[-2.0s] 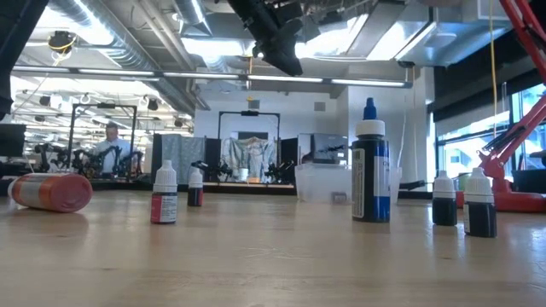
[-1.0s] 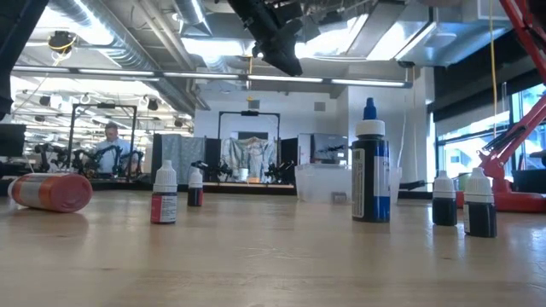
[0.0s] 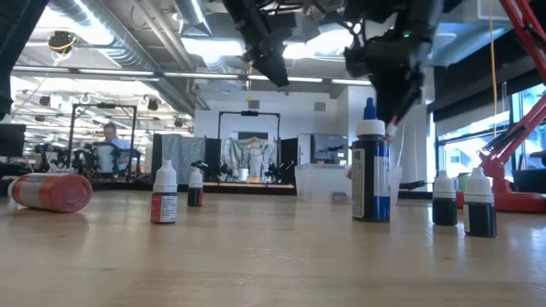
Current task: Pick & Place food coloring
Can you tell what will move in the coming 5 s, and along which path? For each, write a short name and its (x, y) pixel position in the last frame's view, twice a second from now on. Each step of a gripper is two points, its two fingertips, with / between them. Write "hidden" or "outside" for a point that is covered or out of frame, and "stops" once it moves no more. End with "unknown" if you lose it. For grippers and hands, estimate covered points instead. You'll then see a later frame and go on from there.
large red-orange food coloring bottle: (372, 153) (361, 136) (371, 153) (381, 171) stops
robot's left gripper: (282, 86)/(286, 86) (269, 93)/(273, 93) (269, 93)/(273, 93) (269, 93)/(274, 93) (269, 93)/(274, 93) (269, 93)/(274, 93) (266, 95)/(270, 94) (266, 94)/(271, 93) stops
robot's right gripper: (375, 134)/(379, 137) (363, 122)/(369, 123) (372, 147)/(378, 146) (379, 163)/(384, 160) (373, 165)/(382, 159) (358, 144)/(368, 140) (396, 118)/(397, 114) (411, 135)/(403, 129) (405, 151)/(397, 141) (399, 150)/(394, 140) (385, 146)/(383, 136)

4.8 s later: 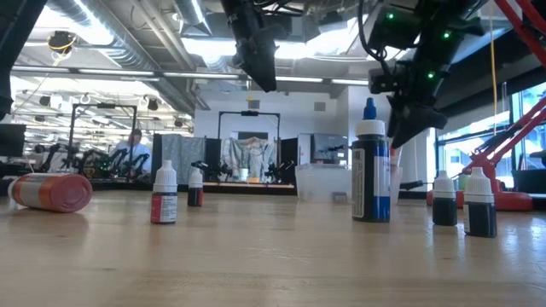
small red dropper bottle: (195, 188) (195, 188) (195, 188) (195, 188) (195, 188) (195, 188) (195, 188) (195, 188) (195, 188) (225, 167) (262, 141)
robot's left gripper: (269, 92)/(274, 91) (269, 92)/(274, 91) (265, 94)/(269, 92) (247, 102)/(249, 101) (264, 85)/(266, 78) (216, 119)/(218, 113) (211, 152)/(212, 148) (203, 162)/(212, 159) (194, 171)/(204, 168) (188, 194)/(194, 194) (207, 179)/(210, 178)
robot's right gripper: (391, 148)/(388, 138) (385, 143)/(385, 131) (364, 126)/(366, 121) (344, 88)/(343, 97) (355, 82)/(354, 90) (344, 82)/(345, 89) (344, 85)/(346, 91) (343, 89)/(346, 94) stops

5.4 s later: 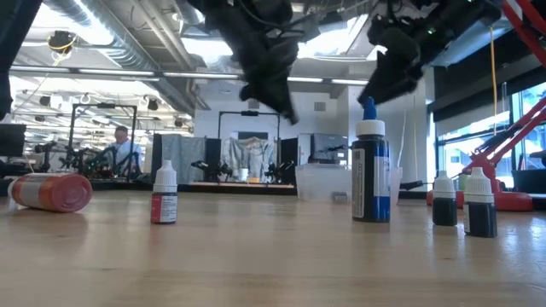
small red dropper bottle: (292, 120) (300, 136) (309, 152) (317, 168) (319, 175) (320, 194) stops
small dark dropper bottle: (444, 200) (444, 200) (444, 200) (444, 200) (444, 200) (444, 200) (444, 200) (444, 200) (438, 187) (433, 175) (341, 132)
robot's left gripper: (291, 116)/(294, 114) (308, 148)/(312, 146) (317, 164)/(320, 163) (317, 169)/(320, 169) (318, 176)/(321, 176) (318, 176)/(323, 175) (325, 155)/(331, 152) (330, 154)/(336, 152) (327, 156)/(333, 153) (316, 138)/(321, 134) (298, 81)/(302, 75)
robot's right gripper: (358, 103)/(363, 109) (366, 106)/(374, 114) (369, 105)/(377, 115) (378, 106)/(386, 117) (381, 104)/(387, 116) (414, 90)/(406, 107) (448, 139)/(422, 148) (453, 180)/(421, 181) (450, 205)/(429, 203) (433, 179)/(426, 179) (338, 133)/(341, 133)

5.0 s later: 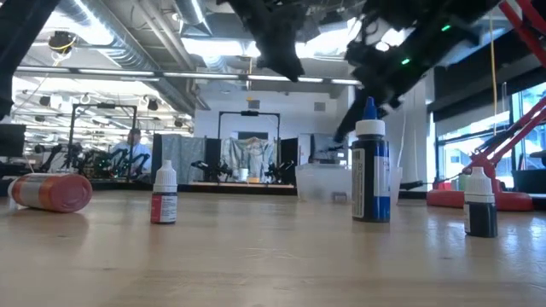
small dark dropper bottle: (341, 132) (333, 163) (331, 168) (331, 173) (330, 185) (327, 195) stops
robot's left gripper: (298, 81)/(302, 75) (245, 98)/(248, 91) (202, 131)/(203, 126) (186, 147)/(188, 143) (185, 146)/(185, 142) (210, 151)/(208, 149) (272, 145)/(273, 144) (283, 141)/(282, 140) stops
robot's right gripper: (338, 133)/(341, 133) (328, 165)/(332, 165) (327, 169)/(331, 170) (327, 170)/(331, 170) (325, 169)/(333, 170) (333, 103)/(333, 111) (461, 56)/(433, 81) outside outside outside outside

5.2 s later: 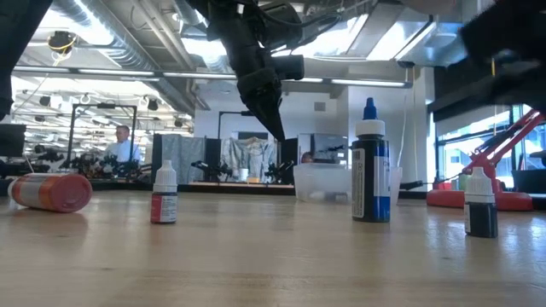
small dark dropper bottle: hidden (397, 137) (337, 144) (322, 156) (318, 177) (315, 193) stops
robot's left gripper: (282, 141)/(281, 141) (264, 137)/(265, 136) (242, 138)/(245, 136) (234, 138)/(238, 136) (234, 137)/(239, 135) (234, 137)/(239, 135) (235, 137)/(238, 135) (241, 136)/(243, 135) (271, 128)/(273, 126) stops
robot's right gripper: outside (387, 133)/(388, 131) (328, 135)/(331, 135) (317, 157)/(320, 158) (315, 163)/(318, 163) (313, 163)/(319, 164) (305, 126)/(308, 130) (338, 82)/(332, 92) (358, 70)/(350, 87) (386, 52)/(367, 83) (374, 104)/(356, 118)

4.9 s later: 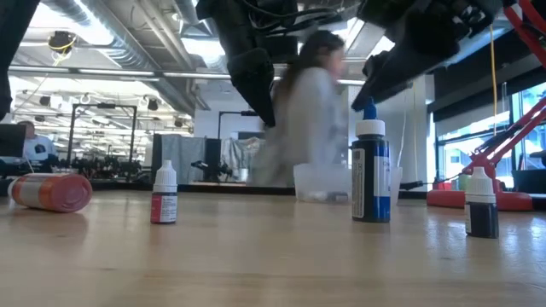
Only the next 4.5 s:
small dark dropper bottle: (326, 196) (326, 196) (326, 196) (326, 196) (326, 196) (326, 196) (326, 196) (326, 196) (333, 196) (338, 196)
large blue food coloring bottle: (370, 167) (370, 167) (370, 167) (368, 140) (374, 124) (377, 143) (378, 156) (380, 170) (385, 172) (389, 169)
robot's right gripper: (371, 93)/(355, 109) (379, 132)/(360, 143) (365, 135)/(357, 141) (359, 107)/(363, 111) (367, 109)/(377, 110) (367, 129)/(377, 129) (370, 147)/(380, 145) (370, 161)/(382, 157) (377, 162)/(388, 158) (380, 158)/(392, 153)

